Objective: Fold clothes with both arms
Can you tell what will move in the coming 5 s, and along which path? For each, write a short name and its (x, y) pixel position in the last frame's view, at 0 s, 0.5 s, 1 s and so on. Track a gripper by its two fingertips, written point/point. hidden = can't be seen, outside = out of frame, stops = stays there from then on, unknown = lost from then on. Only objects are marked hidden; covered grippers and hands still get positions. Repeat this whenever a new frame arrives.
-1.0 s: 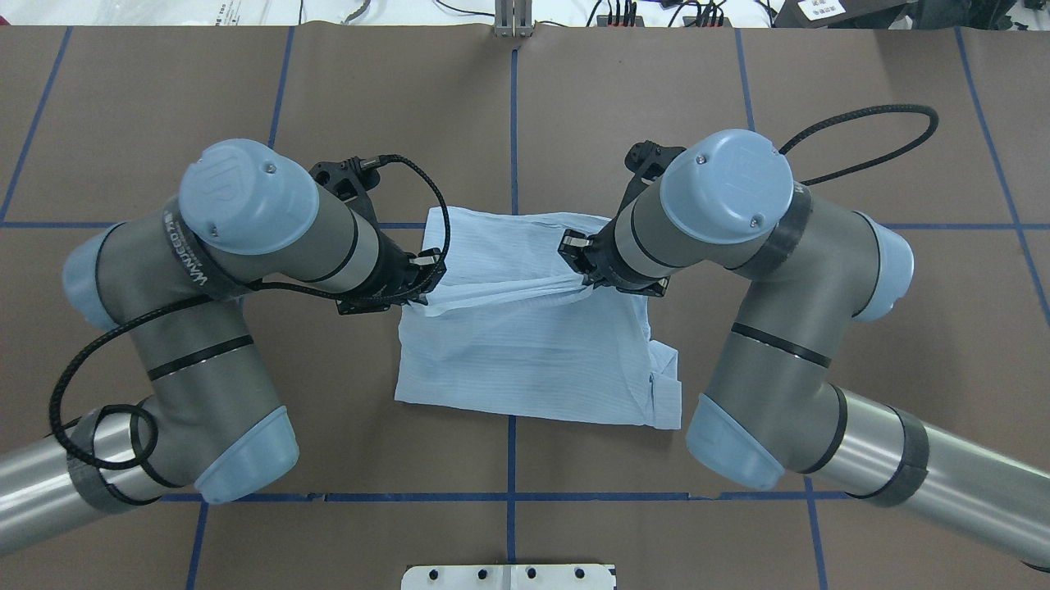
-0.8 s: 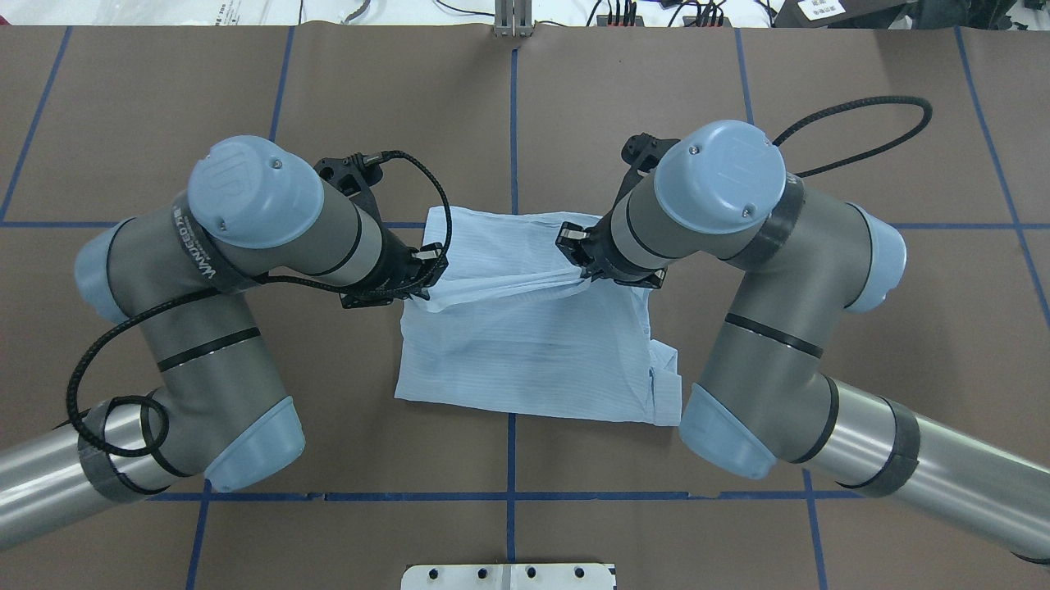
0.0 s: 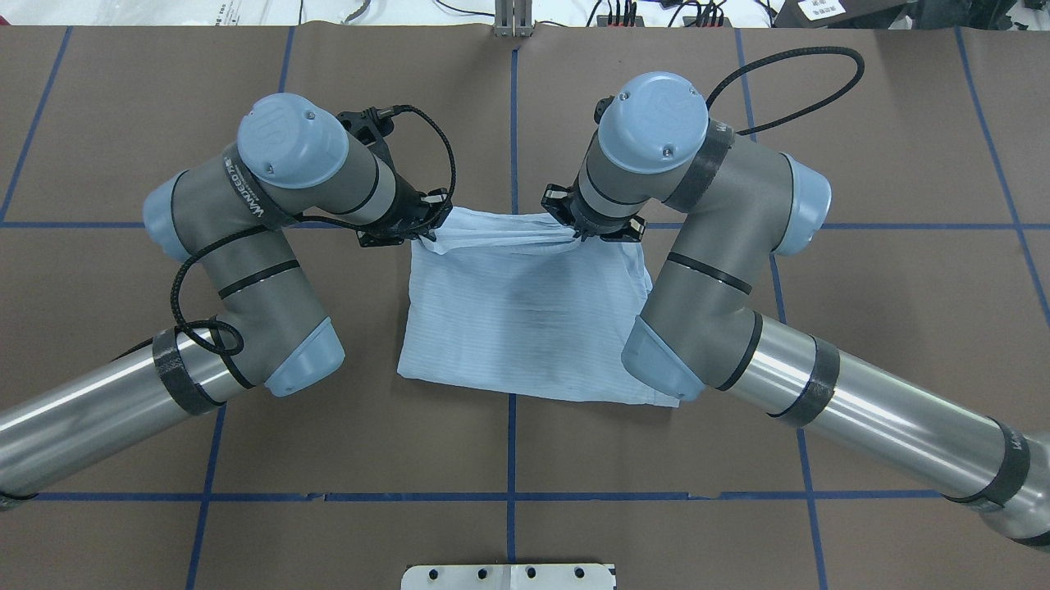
robot's left gripper: (429, 236)/(430, 235) (432, 233)/(433, 233) (421, 236)/(446, 225) (382, 223)/(436, 198) (285, 196)/(344, 181) (63, 146)/(129, 151) outside outside outside outside outside
robot's right gripper: (579, 234)/(581, 235) (576, 225)/(577, 225) (555, 210)/(596, 228) (560, 195)/(617, 219) (667, 156)/(727, 168) (841, 143)/(902, 142) (1030, 185)/outside outside outside outside outside

